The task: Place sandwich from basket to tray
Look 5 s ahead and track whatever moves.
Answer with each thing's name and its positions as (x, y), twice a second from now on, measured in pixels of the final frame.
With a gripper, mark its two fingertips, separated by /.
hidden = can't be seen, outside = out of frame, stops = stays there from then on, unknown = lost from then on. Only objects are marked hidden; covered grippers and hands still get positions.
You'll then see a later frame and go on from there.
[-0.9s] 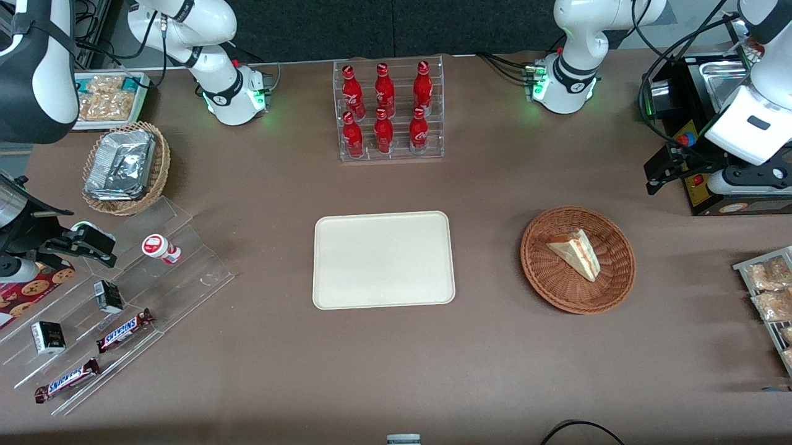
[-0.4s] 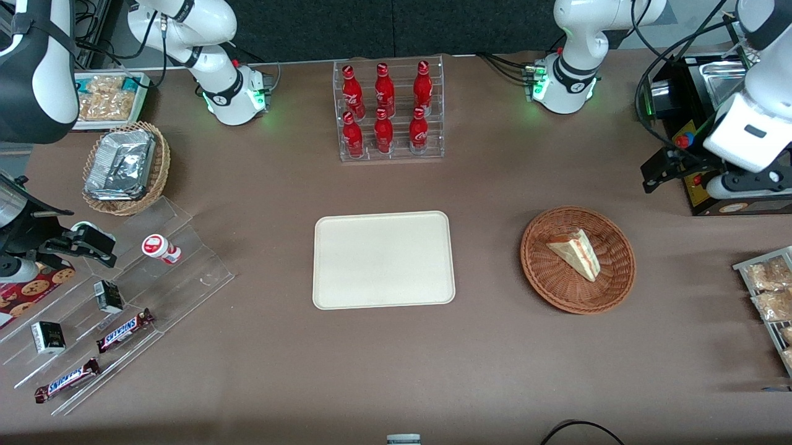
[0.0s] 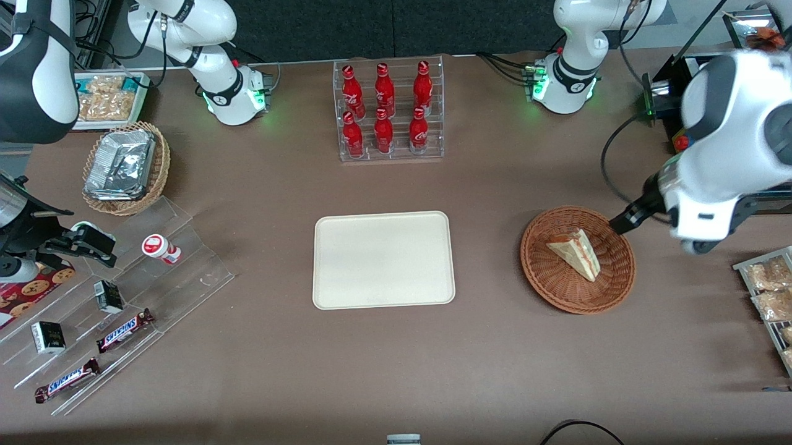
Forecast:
wrapped triangular sandwich: (575, 253) (575, 253) (575, 253) (575, 253) (575, 253) (580, 257) (557, 258) (505, 257) (460, 260) (416, 263) (391, 264)
gripper: (615, 223)/(648, 196) (585, 248)/(607, 218) (576, 253)/(595, 224) (567, 257)/(585, 230) (564, 258)/(578, 237) (570, 256)/(576, 247) (565, 247)/(571, 242) (478, 238)/(485, 236) (411, 245)/(418, 244) (393, 254)/(400, 253) (388, 253)/(394, 252)

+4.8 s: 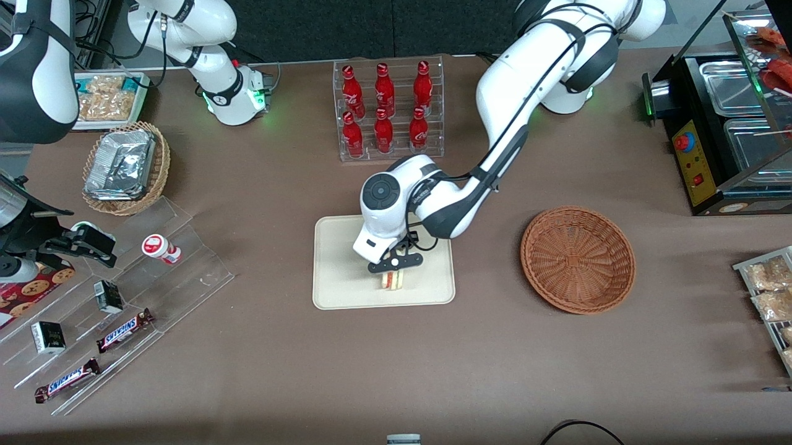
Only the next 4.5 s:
gripper: (390, 253)/(396, 252) (388, 254)/(393, 252) (379, 261)/(404, 255) (387, 278)/(421, 267) (436, 270)/(472, 259) (506, 247)/(542, 241) (578, 218)/(618, 217) (616, 191)/(664, 192) (632, 185)/(684, 186) (629, 185)/(680, 187)

